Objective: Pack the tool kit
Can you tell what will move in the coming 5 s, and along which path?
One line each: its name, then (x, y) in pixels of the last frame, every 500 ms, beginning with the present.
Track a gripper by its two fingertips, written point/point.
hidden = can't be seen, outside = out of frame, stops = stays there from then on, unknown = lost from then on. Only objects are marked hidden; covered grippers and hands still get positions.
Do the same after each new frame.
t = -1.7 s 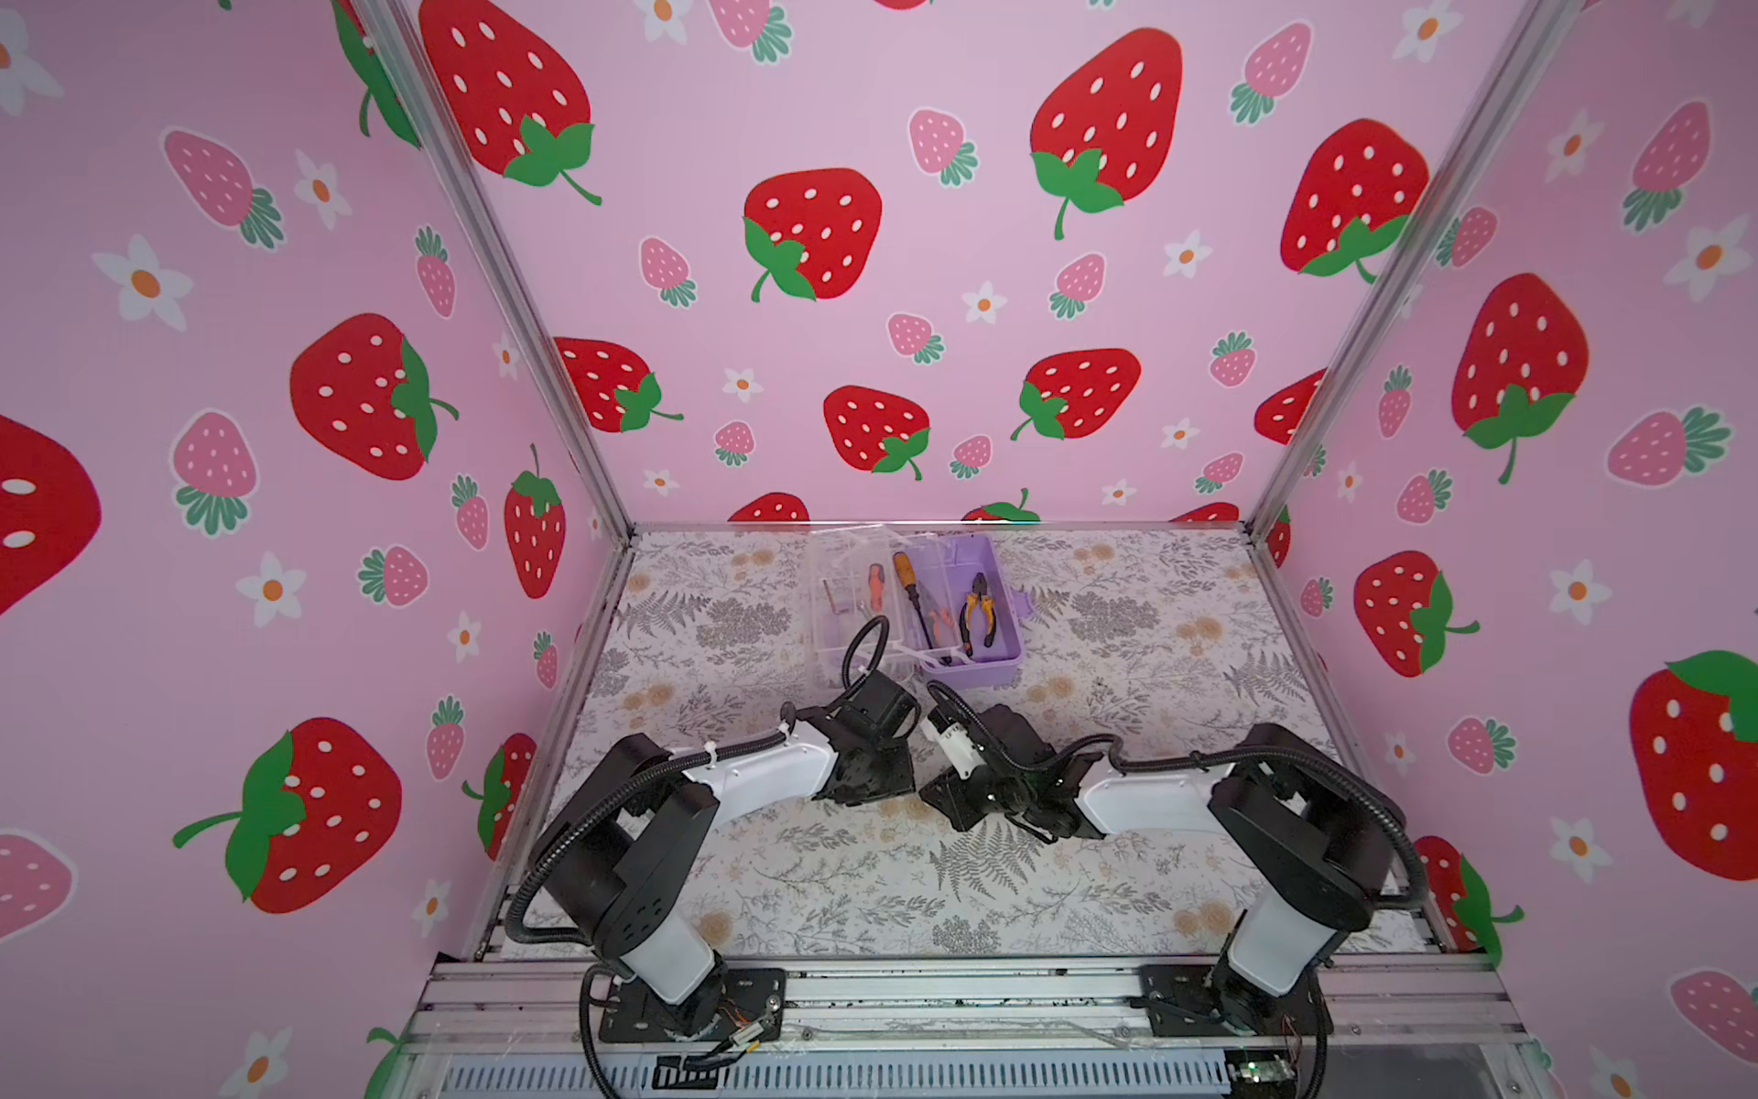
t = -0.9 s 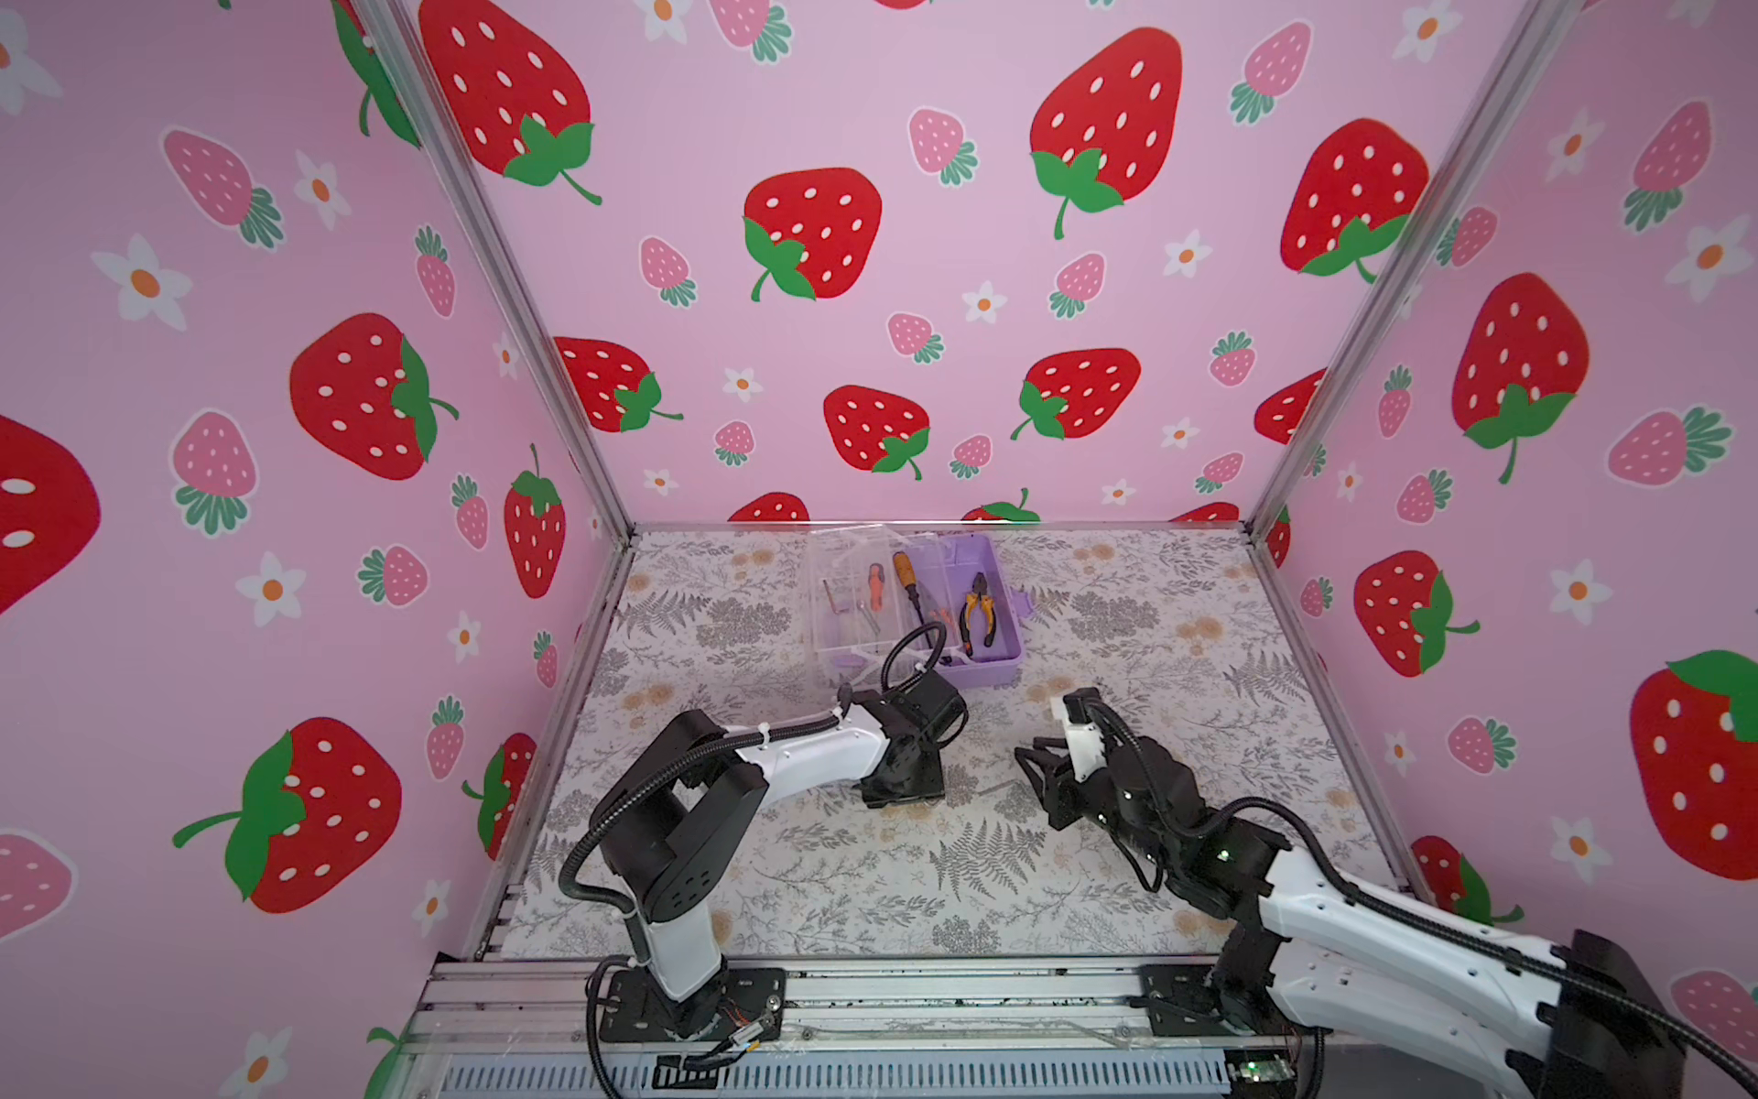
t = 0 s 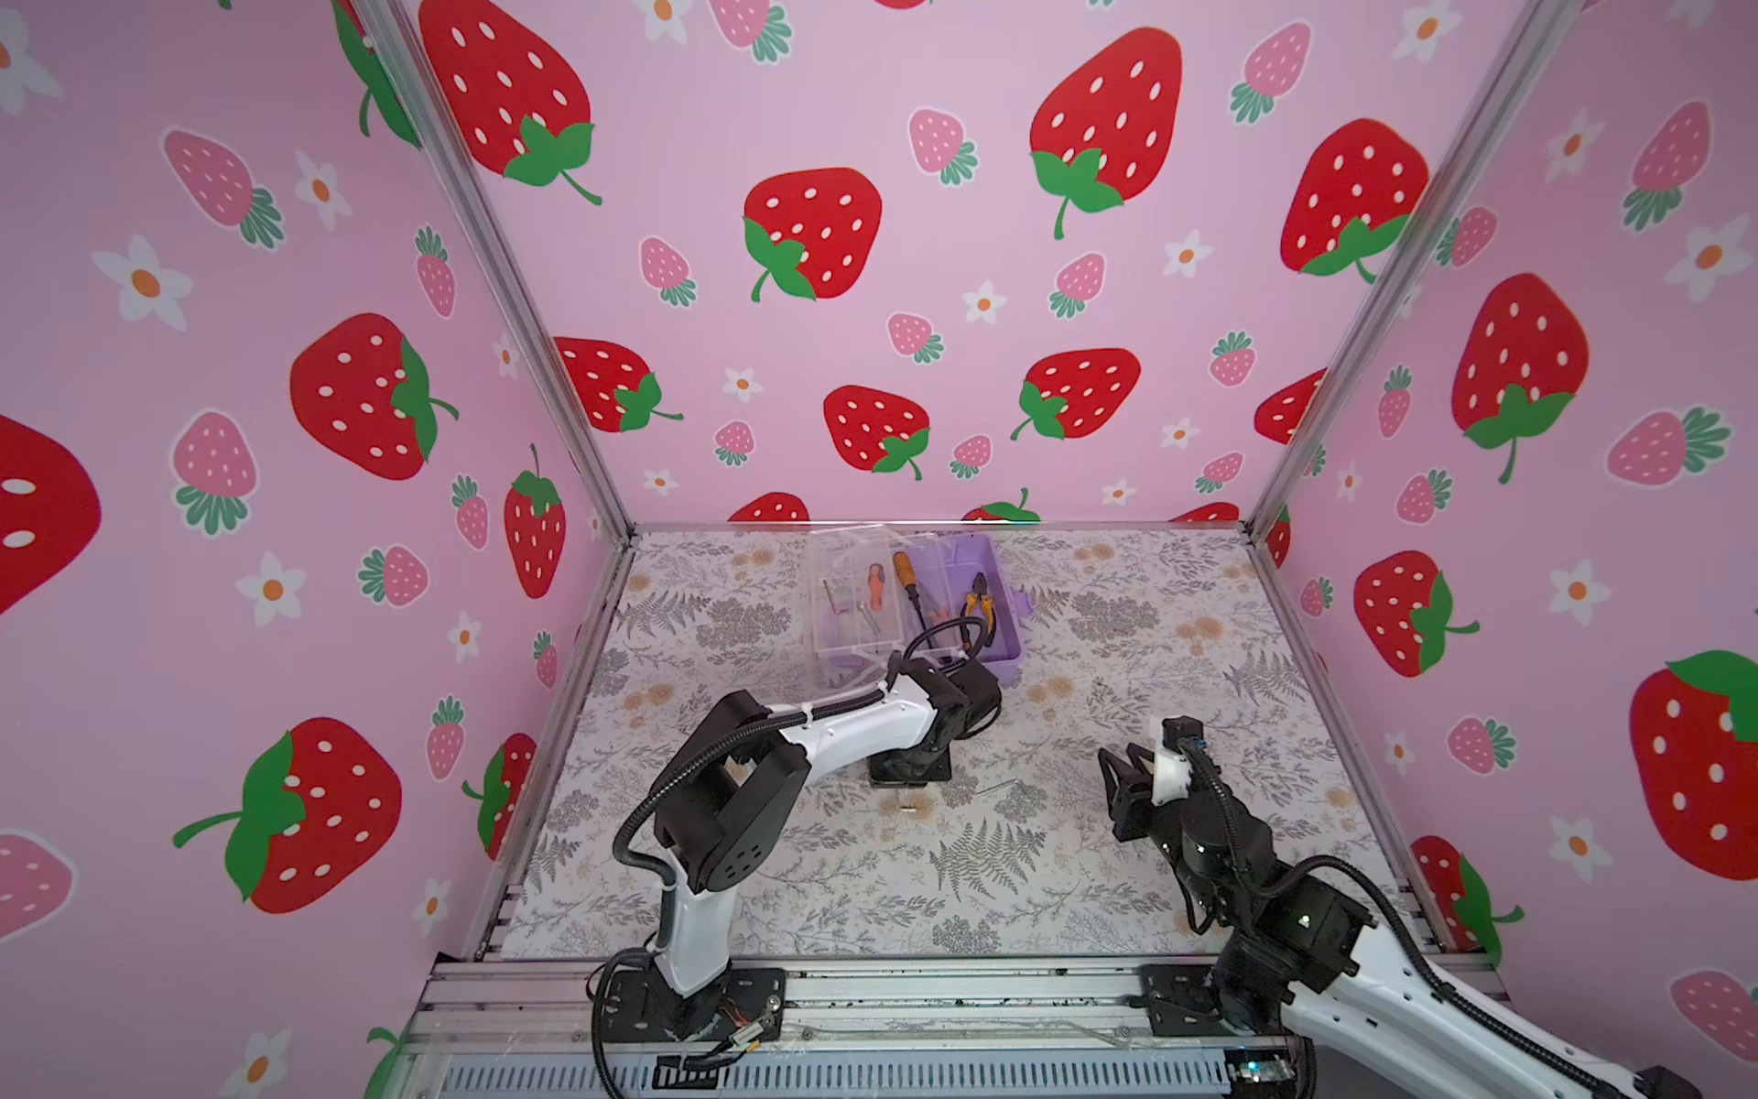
left gripper: (918, 780)/(904, 783) (869, 674)/(858, 677) (842, 600)/(831, 602) (854, 602)/(843, 604) (852, 621)/(835, 626) (846, 626)/(830, 632) (944, 755)/(928, 756) (997, 793)/(981, 789) (1011, 796)/(996, 791) (1006, 789)/(994, 786) (922, 691)/(911, 691)
right gripper: (1102, 750)/(1132, 745) (1108, 750)/(1138, 745) (1112, 748)/(1142, 745) (1112, 747)/(1143, 745) (1112, 747)/(1143, 745) (1104, 753)/(1132, 747) (1061, 780)/(1081, 775) (1065, 777)/(1079, 782) stops

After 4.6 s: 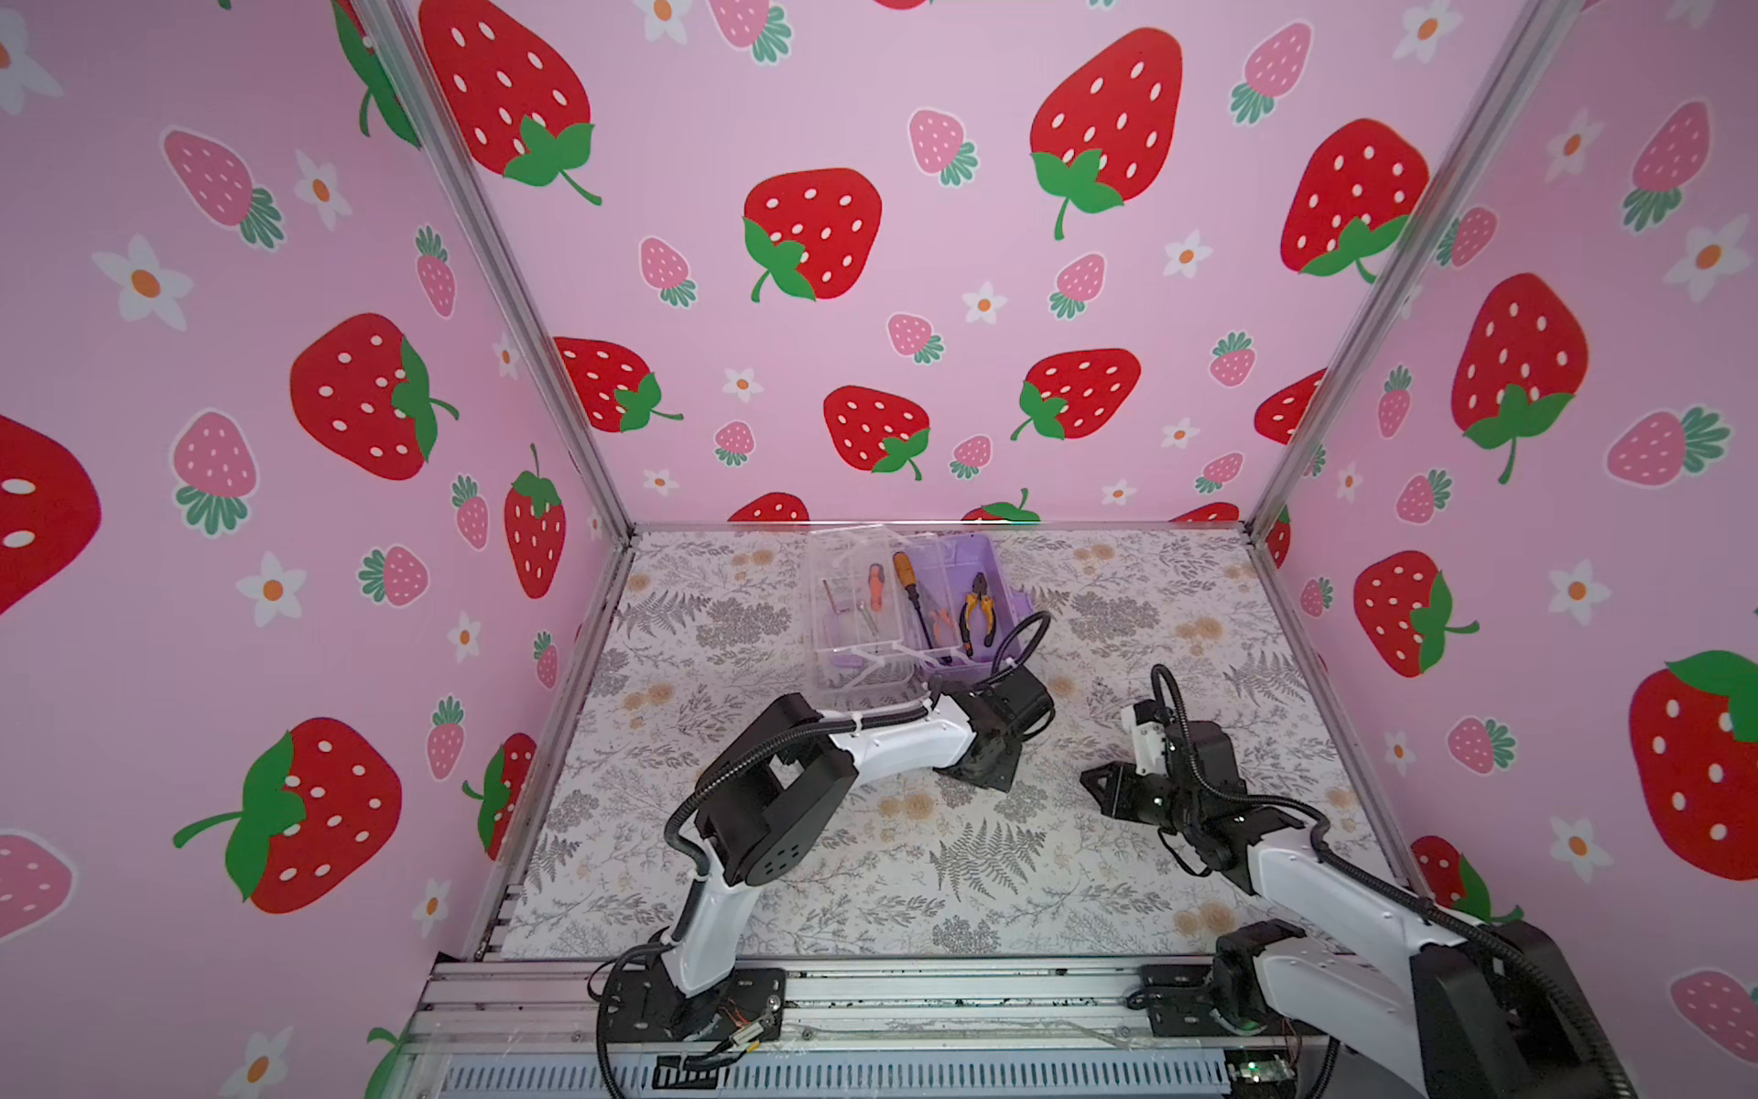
left gripper: (994, 786)/(983, 783) (904, 668)/(893, 668) (853, 597)/(842, 601) (837, 572)/(825, 578) (838, 559)/(822, 565) (786, 612)/(773, 581) (806, 705)/(795, 657) (794, 715)/(781, 666) (788, 719)/(775, 681) (801, 712)/(792, 697) (805, 692)/(797, 681)
right gripper: (1080, 775)/(1090, 783) (1074, 783)/(1085, 791) (1064, 773)/(1075, 781) (1057, 768)/(1066, 776) (1062, 762)/(1070, 770) (1125, 705)/(1138, 746) (1193, 662)/(1186, 724) (1200, 673)/(1189, 730) (1154, 685)/(1151, 729) (1081, 660)/(1092, 683) (1041, 643)/(1055, 662)

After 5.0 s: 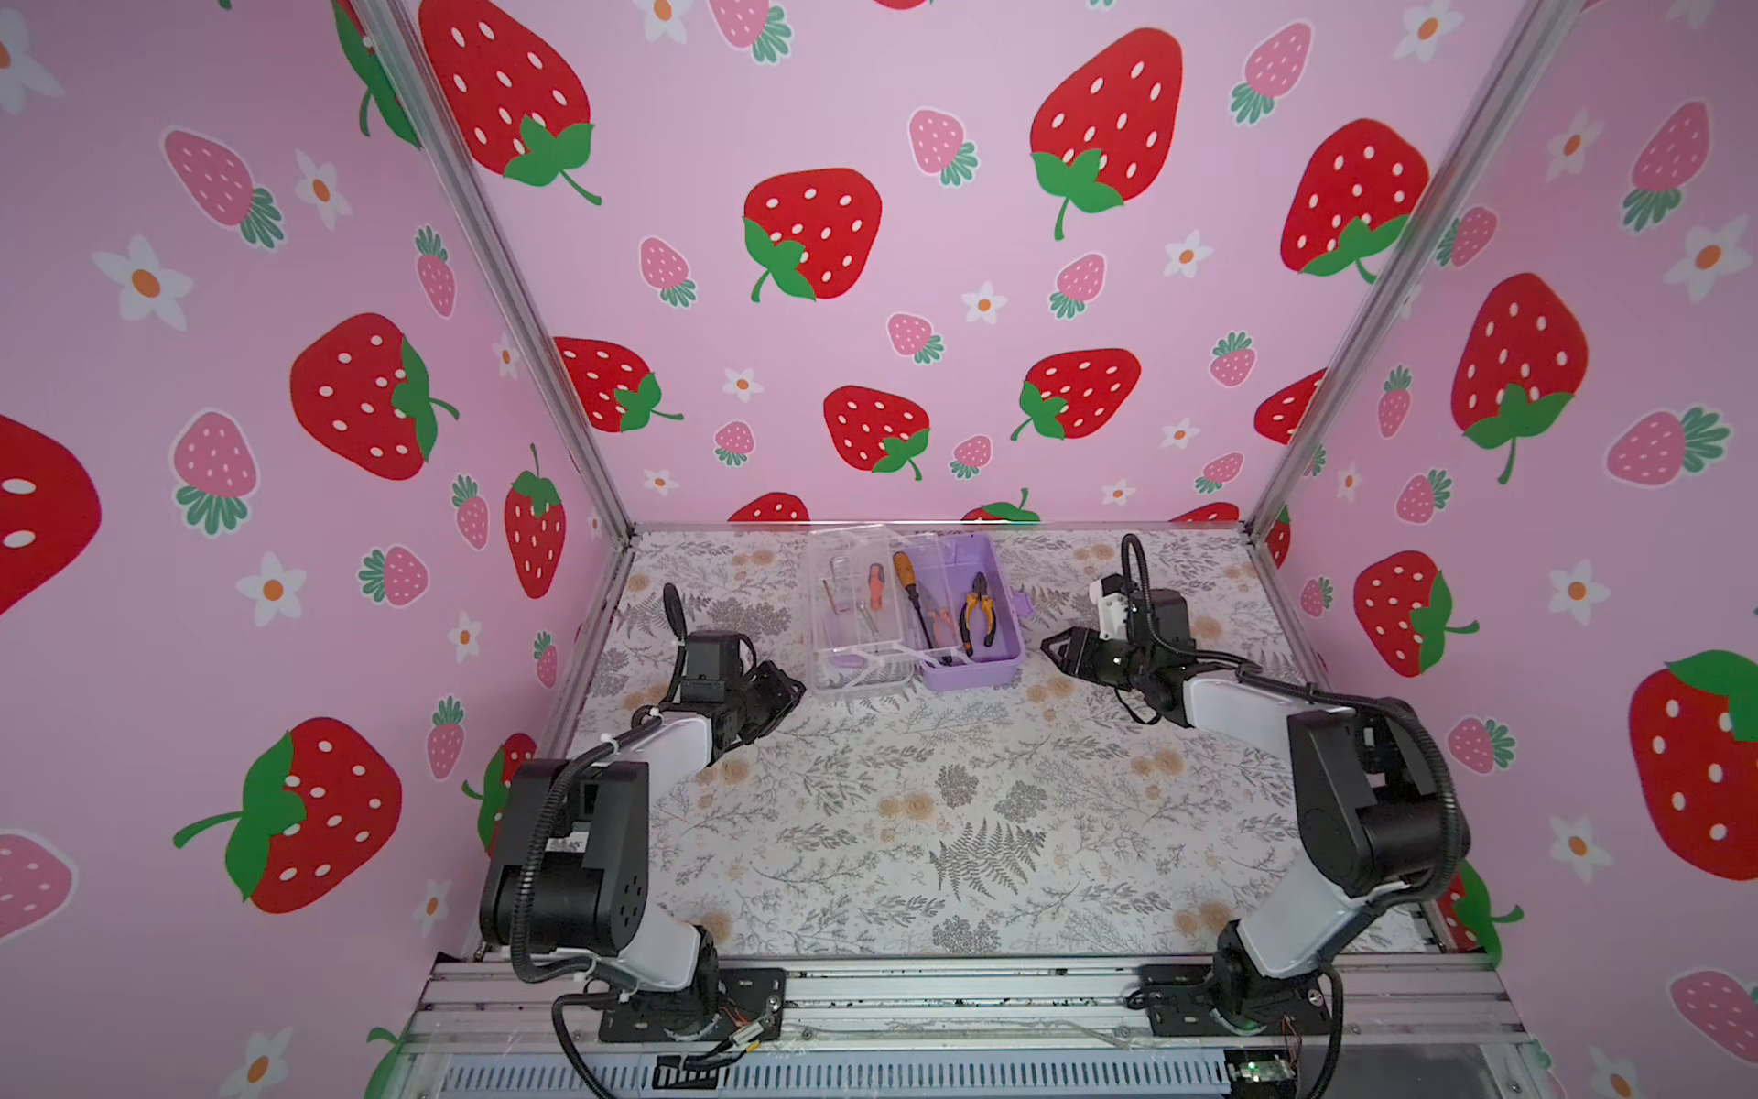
left gripper: (805, 692)/(797, 681) (799, 684)/(791, 673) (808, 681)/(799, 670) (808, 668)/(799, 659) (824, 654)/(813, 646) (819, 657)/(810, 648) (800, 665)/(791, 657) (790, 666)/(781, 657) (785, 648)/(779, 638) (786, 645)/(789, 624) (790, 642)/(797, 611)
right gripper: (1041, 643)/(1055, 662) (1022, 626)/(1033, 640) (1014, 610)/(1025, 624) stops

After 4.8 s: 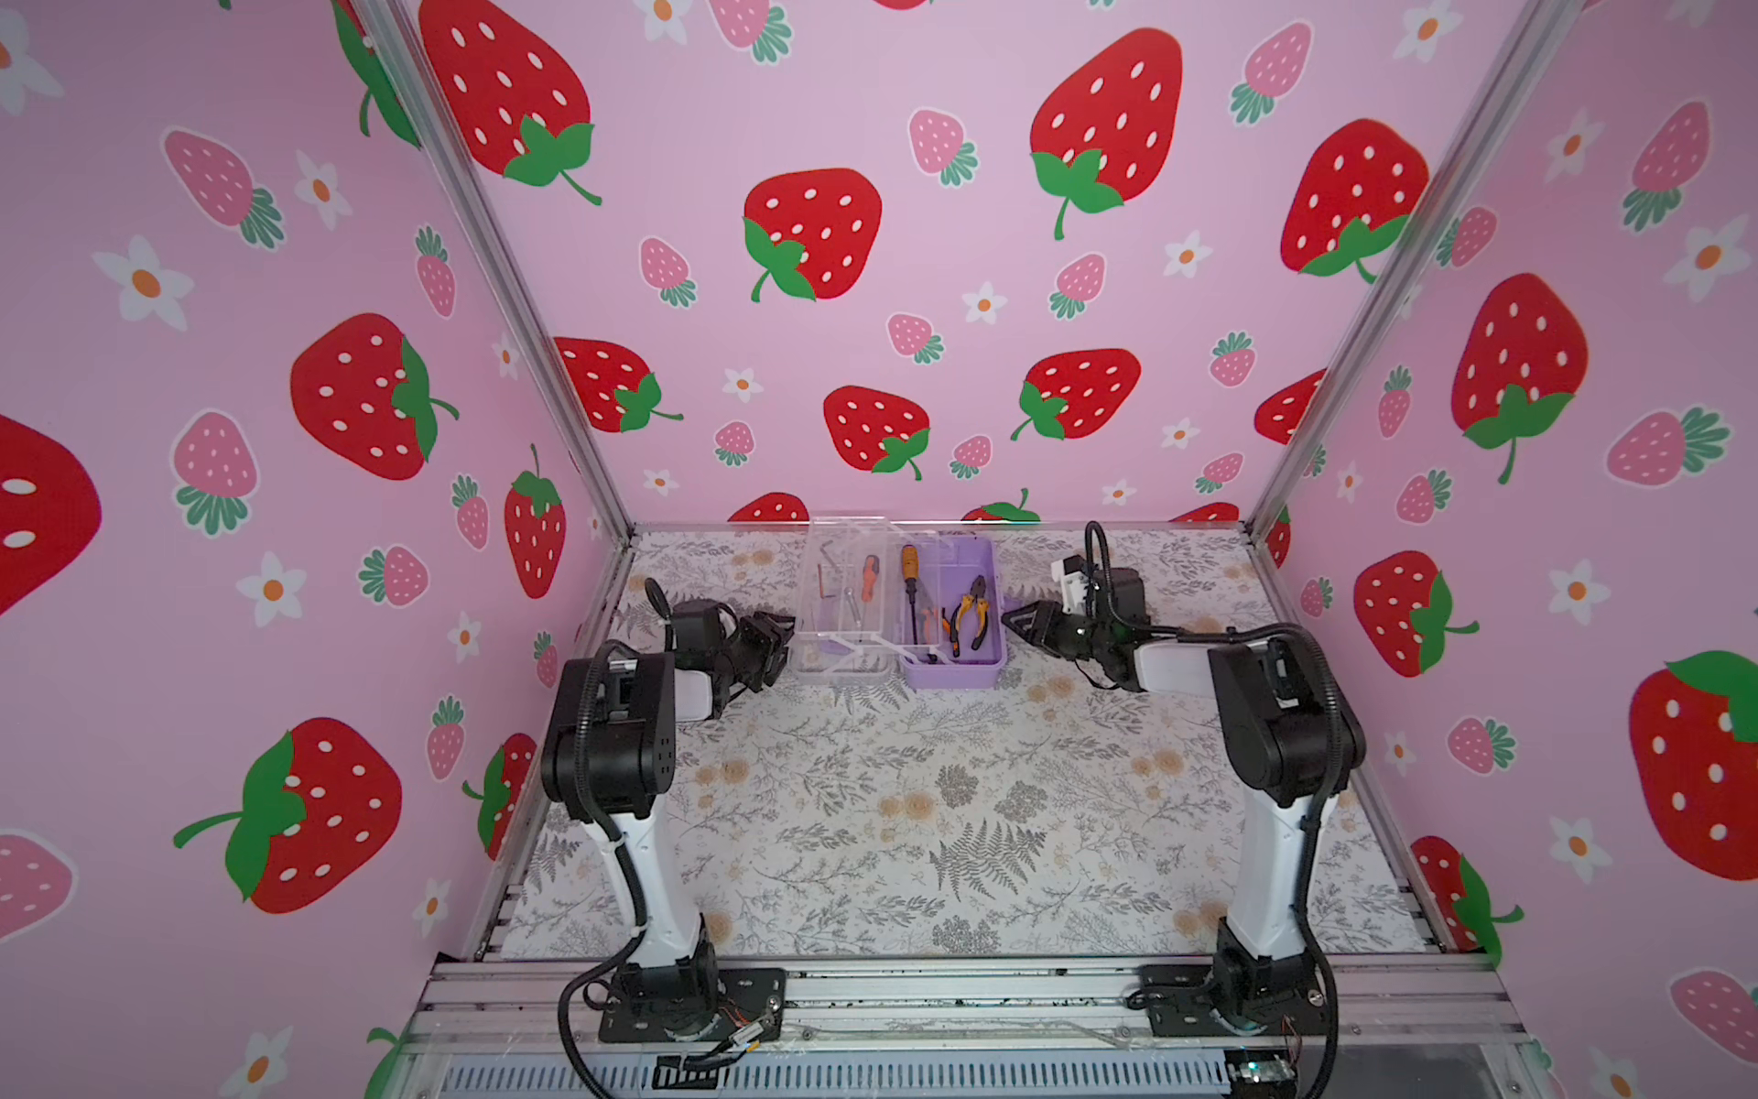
purple toolbox with clear lid: (896, 604) (898, 604) (907, 596) (923, 590) (938, 588) (951, 586) (960, 593) stops
left gripper: (788, 646)/(797, 618) (793, 637)/(797, 603) (809, 600)/(810, 569) (856, 561)/(856, 533) (921, 539)/(922, 512) (991, 547)/(994, 520) (1041, 568)/(1048, 543) (1016, 569)/(1031, 545) (985, 581)/(994, 552) (958, 598)/(956, 563) (960, 599)/(957, 561)
right gripper: (1003, 615)/(1011, 626) (1003, 615)/(1011, 626) (1005, 614)/(1017, 626) (1008, 613)/(1019, 626) (1008, 613)/(1019, 626) (1008, 613)/(1019, 626) (1009, 613)/(1020, 626) (1011, 613)/(1022, 626) (1022, 619)/(1033, 634) (1037, 629)/(1048, 645) (1031, 631)/(1059, 670)

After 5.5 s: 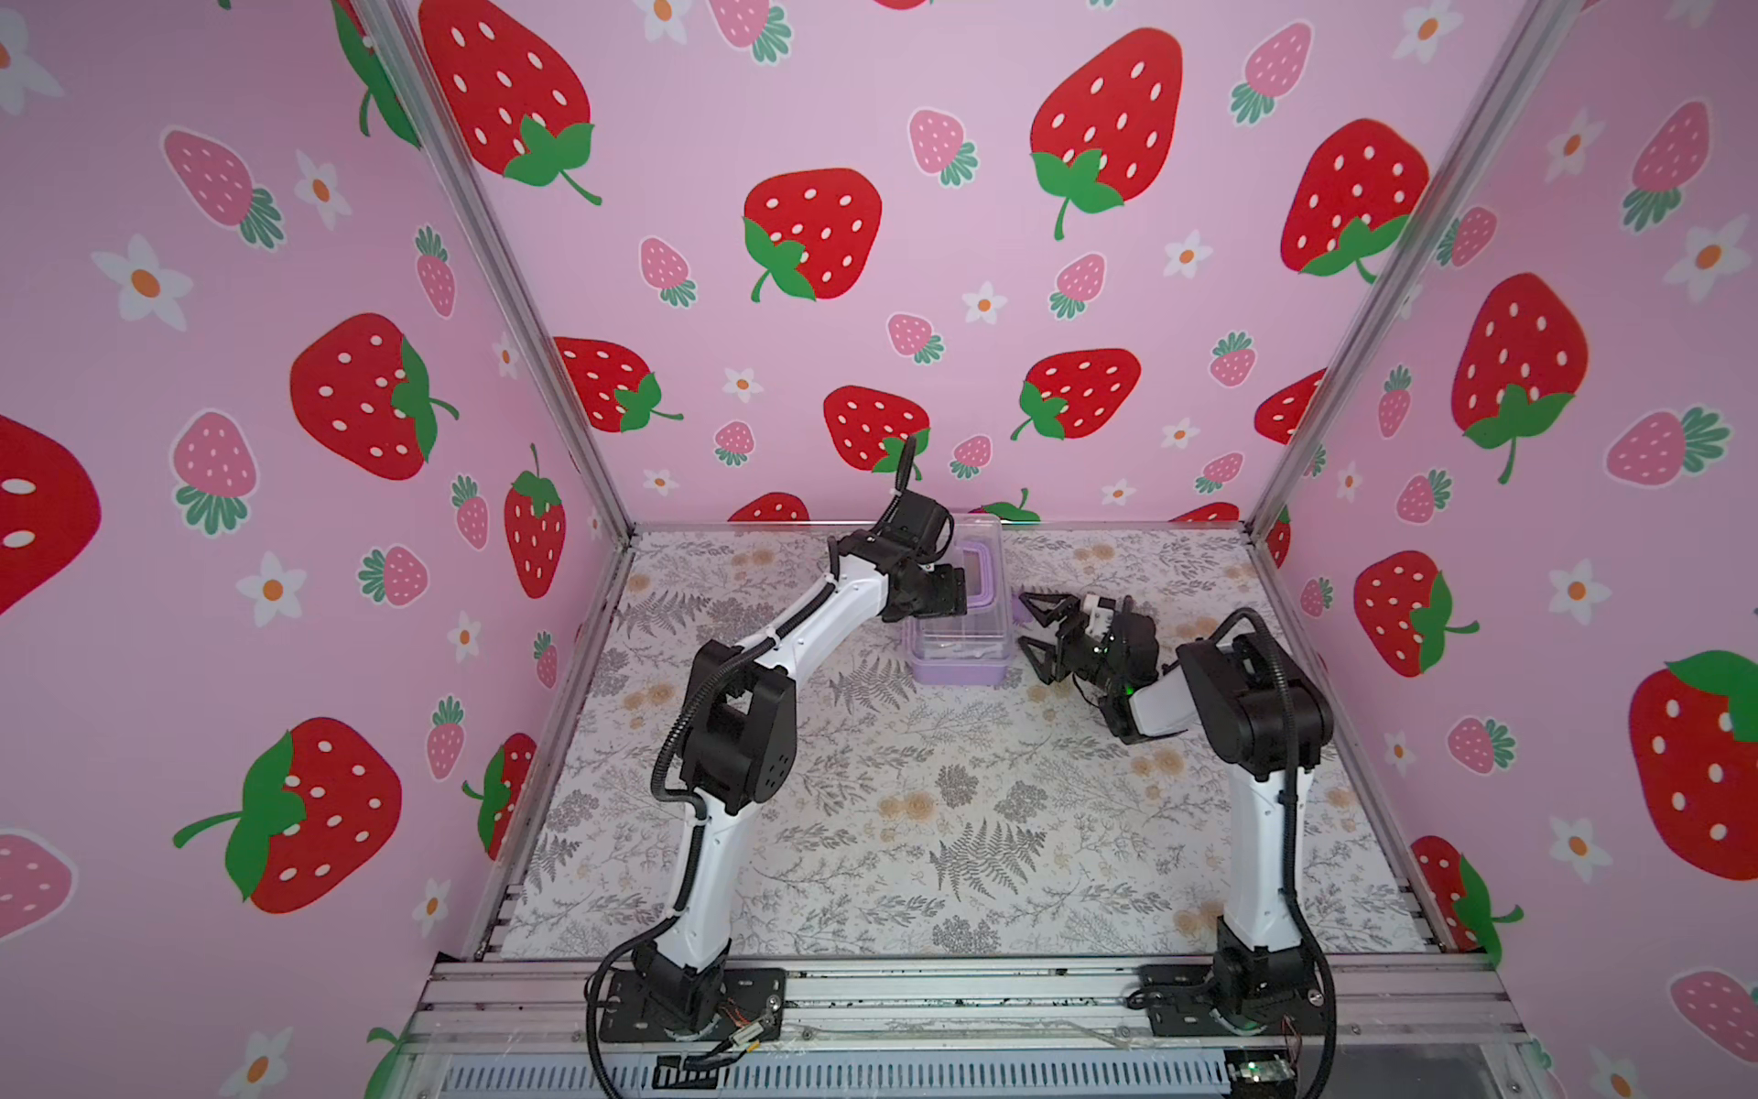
right gripper: (1016, 593)/(1019, 640) (1016, 571)/(1022, 626) (1011, 555)/(1027, 602) (1012, 560)/(1030, 598) (1015, 567)/(1029, 594) (1018, 570)/(1026, 590) (1017, 574)/(1024, 590) (1014, 578)/(1022, 594) (1014, 585)/(1019, 604) stops

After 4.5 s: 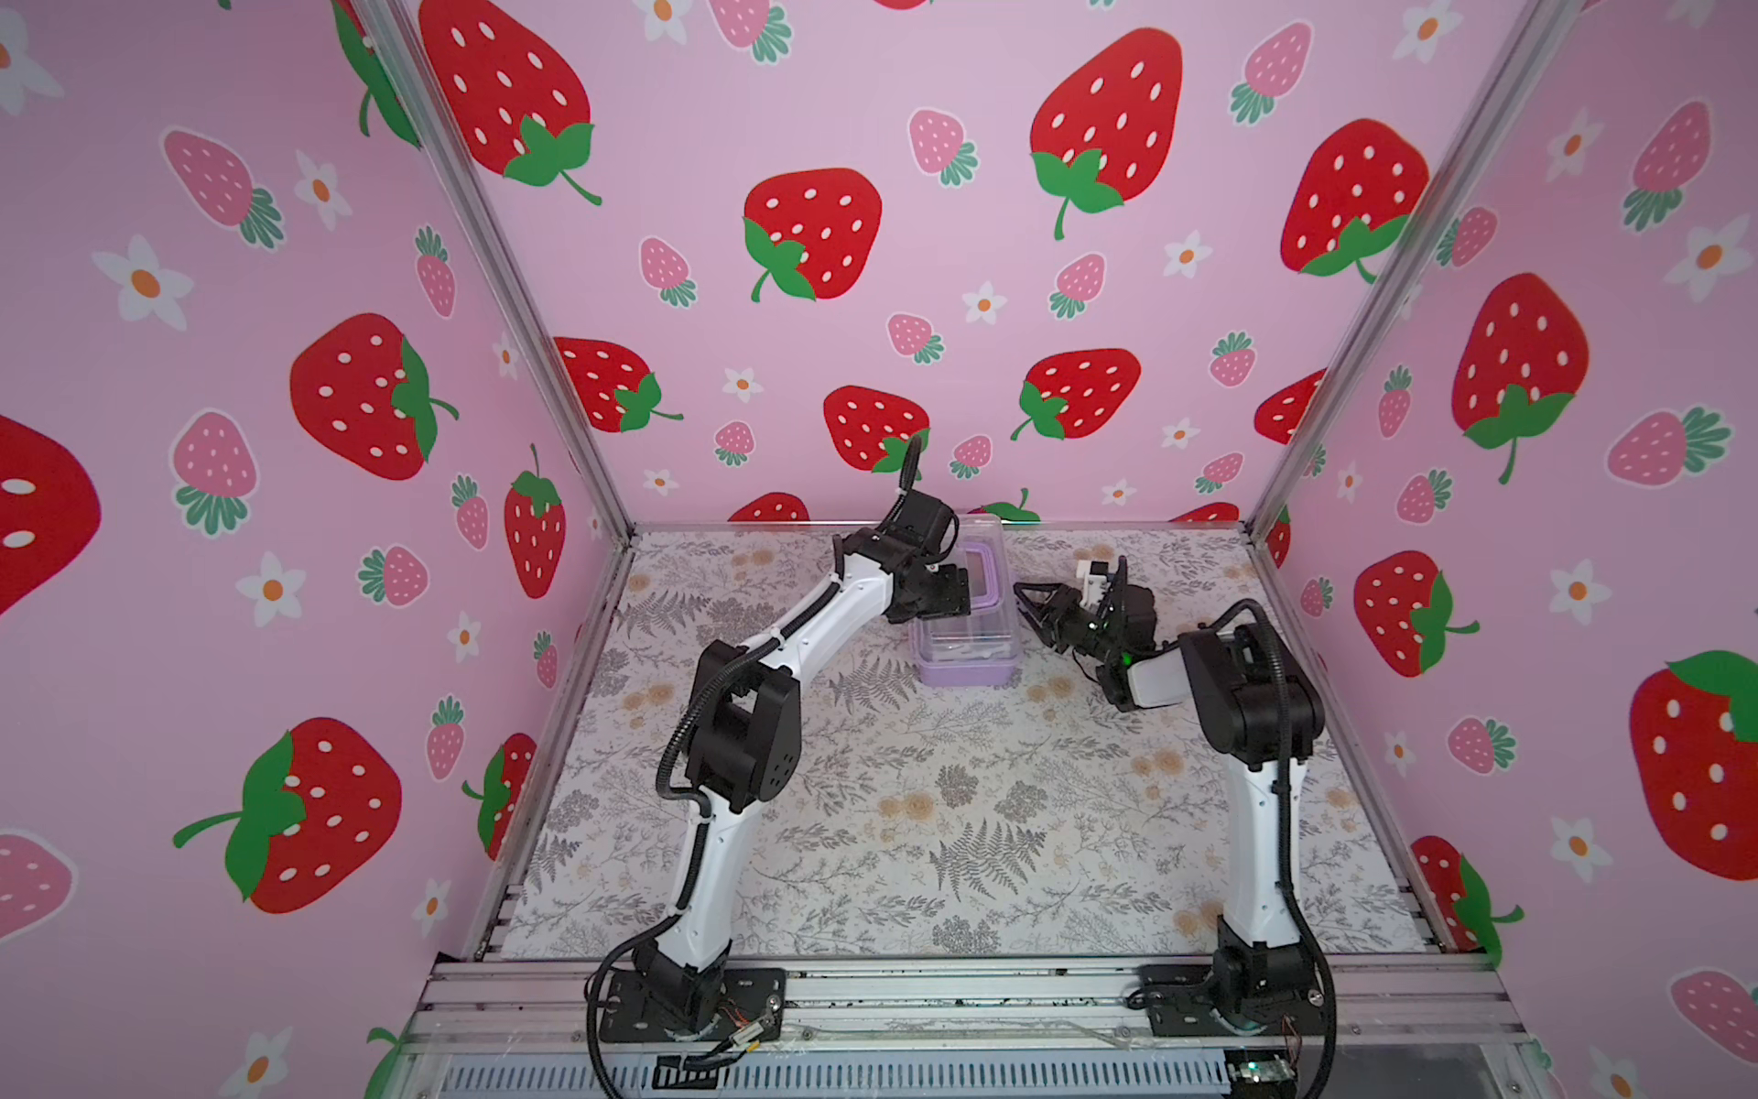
left gripper: (970, 610)/(967, 571) (970, 610)/(967, 571) (970, 610)/(968, 571) (972, 610)/(970, 569) (974, 609)/(971, 569) (975, 607)/(972, 569) (966, 605)/(964, 567) (956, 607)/(953, 568) (925, 599)/(918, 557) (834, 683)/(826, 617) (795, 724)/(785, 658)
right gripper: (1014, 585)/(1019, 604) (1014, 588)/(1022, 612) (1021, 589)/(1029, 621) (1036, 592)/(1044, 615) (1032, 592)/(1038, 606) (1023, 581)/(1031, 595) (1015, 595)/(1021, 611) (1005, 624)/(1015, 638) (1027, 642)/(1044, 672) (1140, 638)/(1133, 693) (1170, 657)/(1155, 719)

